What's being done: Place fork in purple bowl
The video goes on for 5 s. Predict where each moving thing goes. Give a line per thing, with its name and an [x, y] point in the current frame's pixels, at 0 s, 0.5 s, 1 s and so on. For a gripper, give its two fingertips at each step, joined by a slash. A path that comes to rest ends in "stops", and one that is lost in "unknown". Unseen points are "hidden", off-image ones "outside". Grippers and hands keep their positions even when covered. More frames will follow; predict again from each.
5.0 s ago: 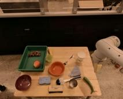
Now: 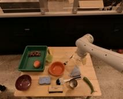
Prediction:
robot's right gripper: [84, 65]/[76, 55] [84, 64]/[76, 55] [84, 64]/[76, 55] [85, 64]/[76, 55] [85, 64]/[76, 56] [84, 64]/[75, 56] [84, 64]/[75, 56] [84, 64]/[74, 57] [81, 64]/[72, 57] [79, 64]/[71, 56] [75, 65]/[67, 57]

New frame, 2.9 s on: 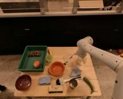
white paper cup: [81, 57] [81, 57] [79, 55] [79, 55] [80, 57] [81, 57] [81, 58] [81, 58] [82, 58] stops
robot's right gripper: [84, 64]/[75, 56] [84, 64]/[74, 57] [82, 64]/[73, 57] [80, 64]/[71, 56] [76, 64]/[68, 57] [74, 65]/[66, 58] [74, 65]/[66, 58] [72, 64]/[69, 60] [71, 62]/[71, 61] [72, 60]/[72, 59] [72, 58]/[71, 57]

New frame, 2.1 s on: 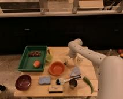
metal fork: [69, 60] [68, 60] [68, 60] [68, 59] [67, 59] [67, 59] [67, 59] [67, 59] [66, 59] stops
white paper cup: [81, 57] [81, 57] [81, 58] [82, 58] [82, 58] [82, 58] [82, 58] [83, 58] [83, 59] stops
robot's right gripper: [75, 65]/[67, 57] [74, 65]/[66, 58] [74, 65]/[67, 58] [72, 63]/[69, 61] [71, 62]/[71, 61] [72, 59]/[72, 58] [71, 57]/[71, 57] [70, 56]/[69, 56] [70, 56]/[69, 56] [68, 57]/[68, 56] [70, 57]/[69, 57]

